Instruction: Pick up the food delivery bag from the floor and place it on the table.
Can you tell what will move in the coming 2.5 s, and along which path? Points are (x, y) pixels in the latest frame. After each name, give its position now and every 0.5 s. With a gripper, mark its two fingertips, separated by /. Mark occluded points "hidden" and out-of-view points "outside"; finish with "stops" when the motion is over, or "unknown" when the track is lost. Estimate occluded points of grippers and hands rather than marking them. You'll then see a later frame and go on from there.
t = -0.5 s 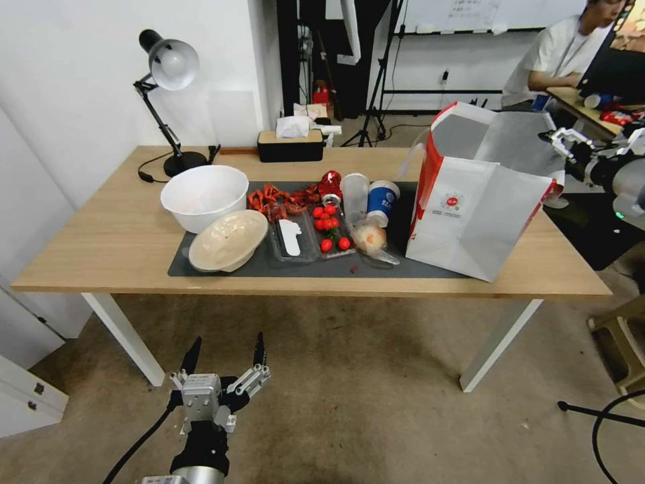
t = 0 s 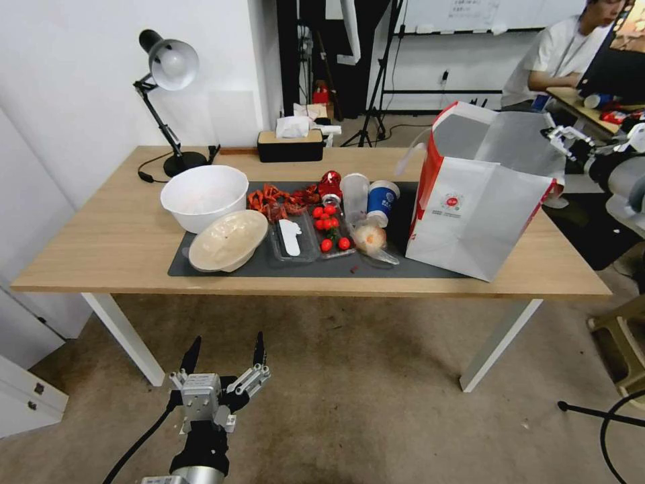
robot's right gripper: (579, 159)/(545, 128) (581, 121)/(537, 103) (517, 145)/(468, 155) (516, 268)/(464, 274) (512, 303)/(466, 300) (504, 304)/(459, 301)

